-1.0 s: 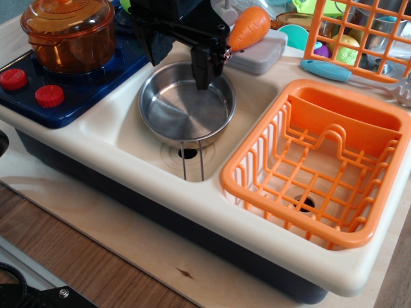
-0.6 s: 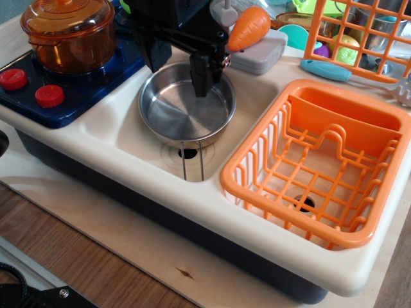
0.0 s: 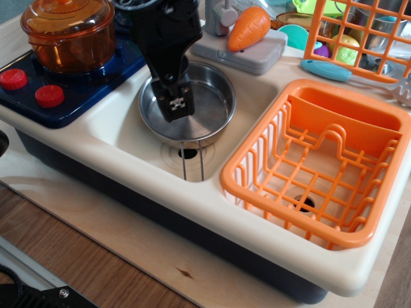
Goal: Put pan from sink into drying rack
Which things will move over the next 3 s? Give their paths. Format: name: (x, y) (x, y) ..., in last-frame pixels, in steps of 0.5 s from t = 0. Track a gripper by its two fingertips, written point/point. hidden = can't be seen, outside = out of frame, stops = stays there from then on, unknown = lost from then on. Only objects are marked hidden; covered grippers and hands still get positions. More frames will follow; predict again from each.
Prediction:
steel pan with wire handle: (187, 107) (187, 107) (187, 107) (188, 101) (189, 95) (189, 71) (194, 33)
black robot gripper: (180, 118)/(175, 76) (170, 138)/(167, 89) (179, 153)/(183, 98) (182, 144)/(183, 109) (185, 136)/(184, 119) (197, 111)/(195, 97) (215, 80)/(211, 65)

